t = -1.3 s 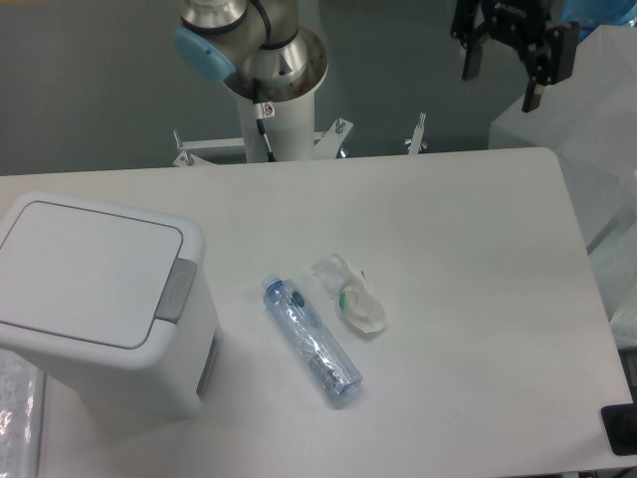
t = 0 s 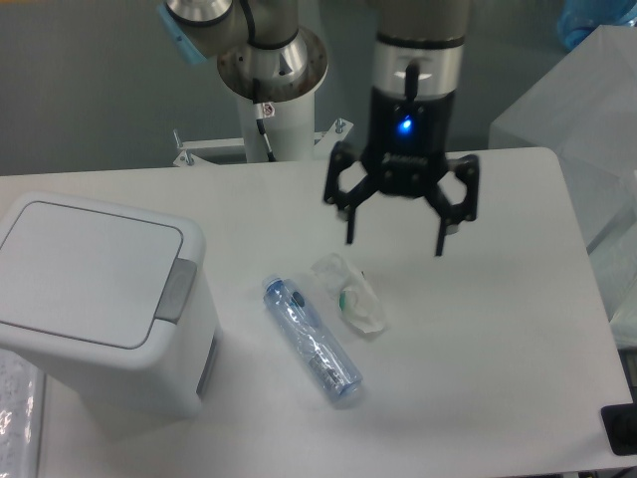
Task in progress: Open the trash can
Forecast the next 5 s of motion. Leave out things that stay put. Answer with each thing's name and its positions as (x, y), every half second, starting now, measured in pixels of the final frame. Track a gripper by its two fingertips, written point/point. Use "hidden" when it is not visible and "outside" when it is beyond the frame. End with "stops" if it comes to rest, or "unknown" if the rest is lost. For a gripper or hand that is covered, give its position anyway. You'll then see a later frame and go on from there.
white trash can lid: (86, 274) (86, 274) (86, 274) (86, 274) (86, 274) (86, 274) (86, 274) (86, 274) (86, 274) (14, 223) (14, 227)
gripper: (433, 254)/(350, 245) (357, 281)/(275, 273) (292, 299)/(210, 294) (265, 310)/(185, 307) (260, 312)/(182, 309) (258, 312)/(181, 308) (259, 313)/(181, 310) (258, 313)/(180, 310) (259, 317)/(181, 314) (259, 317)/(181, 314) (280, 311)/(194, 307)

